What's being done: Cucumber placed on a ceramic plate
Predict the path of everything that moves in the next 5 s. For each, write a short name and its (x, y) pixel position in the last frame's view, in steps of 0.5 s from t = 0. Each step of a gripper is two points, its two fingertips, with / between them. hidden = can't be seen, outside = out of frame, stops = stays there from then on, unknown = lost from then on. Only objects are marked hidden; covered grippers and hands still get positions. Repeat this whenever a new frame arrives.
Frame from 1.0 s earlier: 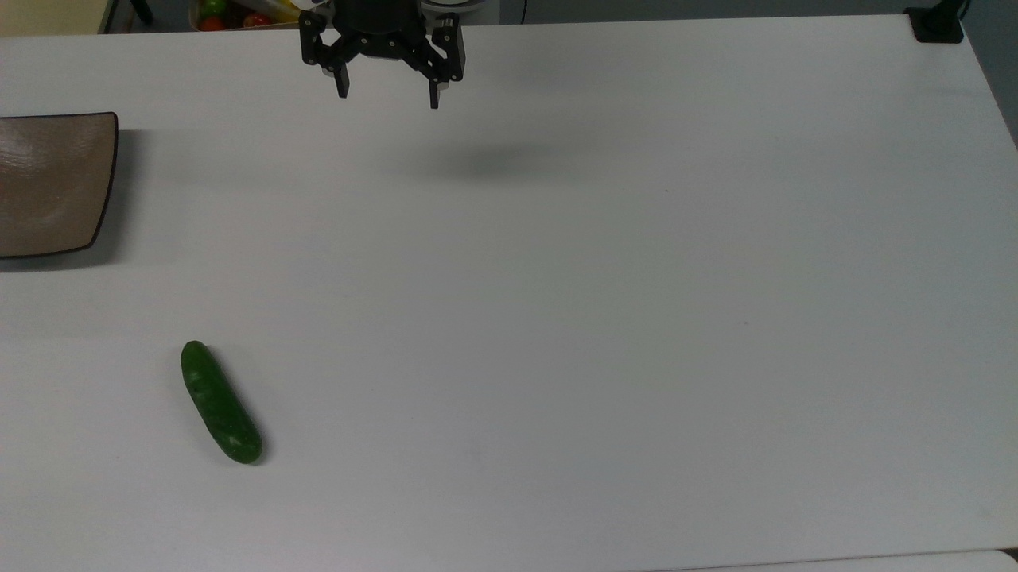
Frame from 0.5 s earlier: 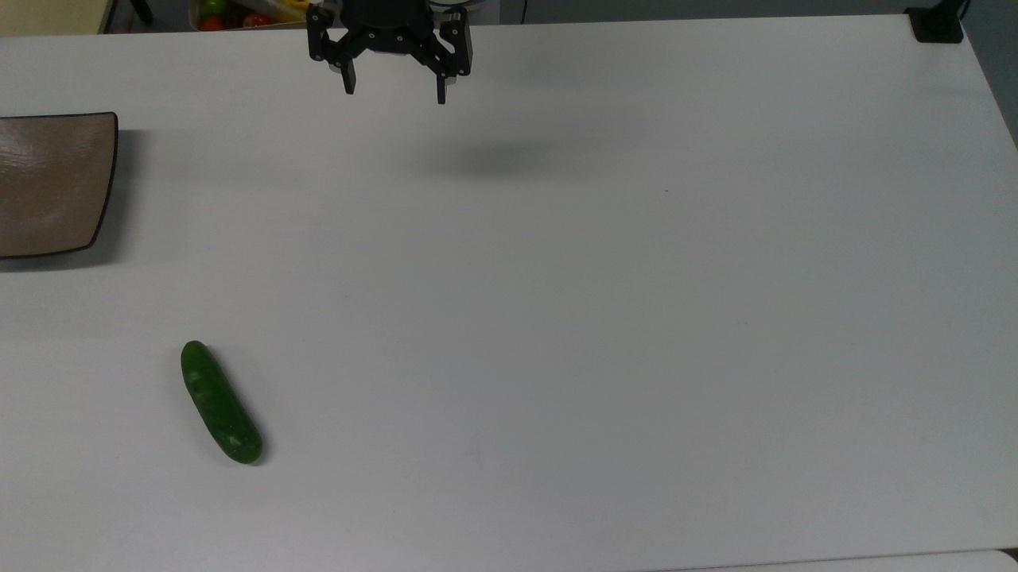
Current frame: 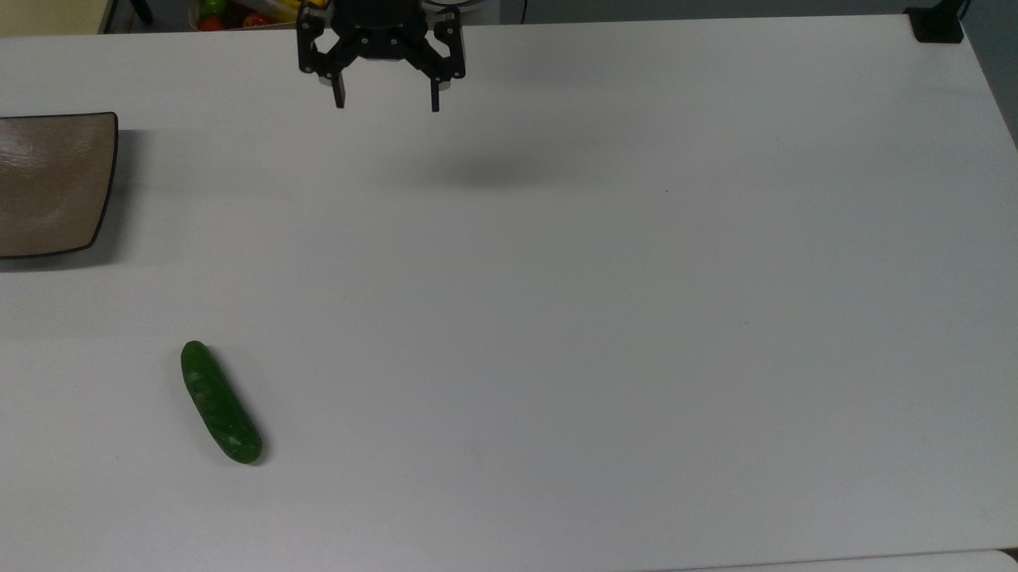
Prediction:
green cucumber: (221, 402) (221, 402) (221, 402) (221, 402) (221, 402) (200, 426) (125, 406) (40, 308) (21, 195) (32, 188) (20, 192)
gripper: (345, 101)/(432, 105) (258, 170)/(345, 164) (172, 267)/(257, 252) (145, 347)/(228, 337) (149, 383)/(224, 376) (166, 393)/(204, 390) (122, 383)/(162, 382) (12, 266)/(55, 272) (1, 156)/(41, 160) (12, 149)/(50, 151) outside/(66, 148)

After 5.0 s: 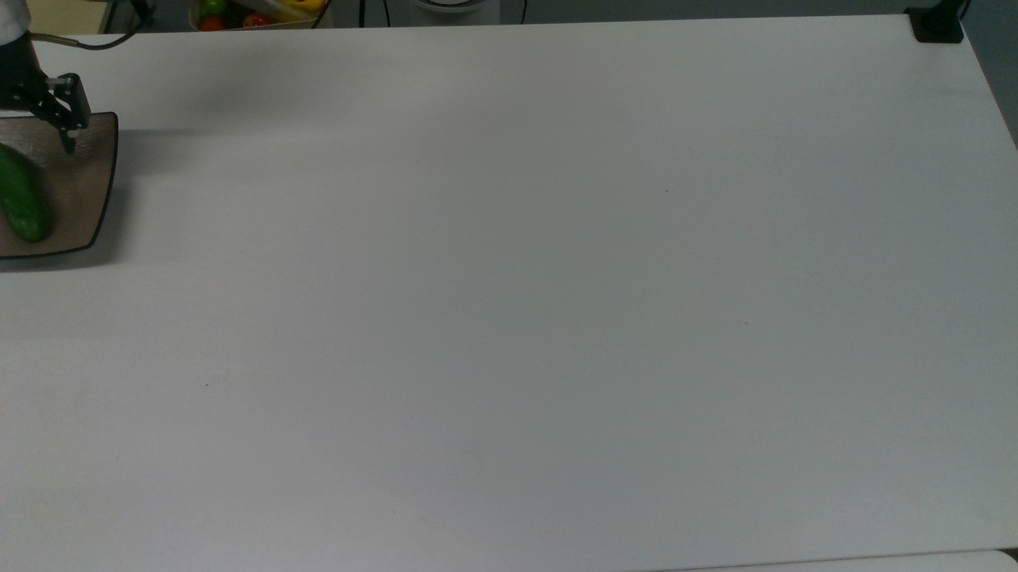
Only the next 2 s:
green cucumber: (19, 192) (25, 186) (25, 185) (33, 181) (41, 176)
gripper: outside/(66, 147) (17, 122)/(99, 128) (145, 78)/(227, 83) (305, 53)/(393, 52) (376, 48)/(461, 46)

